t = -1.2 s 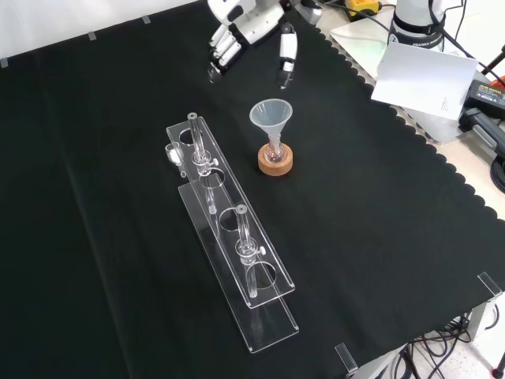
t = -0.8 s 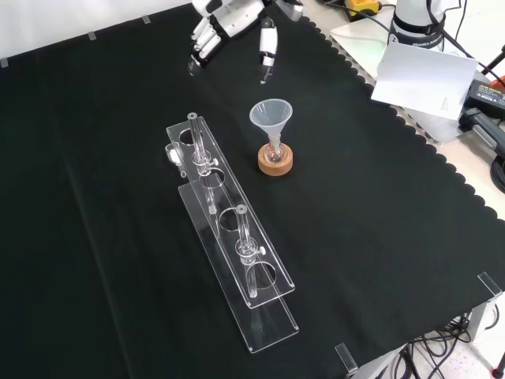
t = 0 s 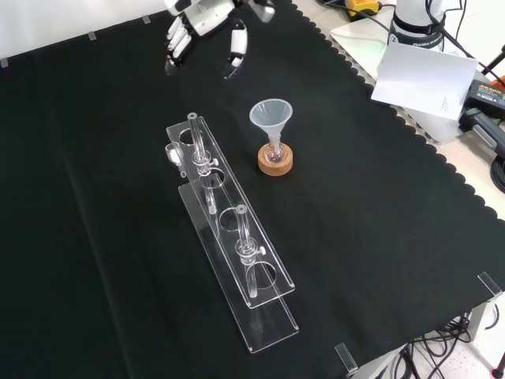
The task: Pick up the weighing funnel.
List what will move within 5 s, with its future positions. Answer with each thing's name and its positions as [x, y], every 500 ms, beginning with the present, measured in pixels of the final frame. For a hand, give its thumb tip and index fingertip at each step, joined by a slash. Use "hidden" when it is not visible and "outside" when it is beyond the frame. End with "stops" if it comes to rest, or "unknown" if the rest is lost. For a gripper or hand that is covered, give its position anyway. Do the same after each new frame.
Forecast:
glass weighing funnel with white powder: [175, 158] [175, 158] [175, 158] [175, 158] [175, 158] [175, 158] [175, 158] [175, 158] [177, 157] [181, 155] [182, 148]
white five-fingered robot hand: [226, 78]/[169, 74] [215, 106]/[159, 109] [209, 129]/[154, 139] [206, 142]/[154, 155] [203, 145]/[155, 159] [202, 147]/[155, 159] [201, 148]/[153, 159] [200, 149]/[152, 159] [199, 150]/[156, 159] [199, 150]/[165, 156] [198, 144]/[167, 150]

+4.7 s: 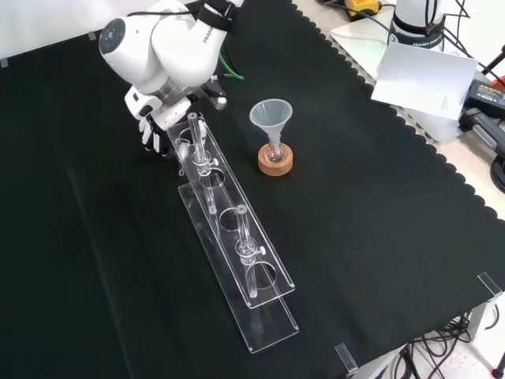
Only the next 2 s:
glass weighing funnel with white powder: [182, 154] [181, 142] [176, 119] [184, 95] [200, 80]
white five-fingered robot hand: [199, 151]/[169, 156] [197, 138]/[165, 143] [194, 119]/[158, 119] [202, 98]/[165, 94] [217, 85]/[181, 79]

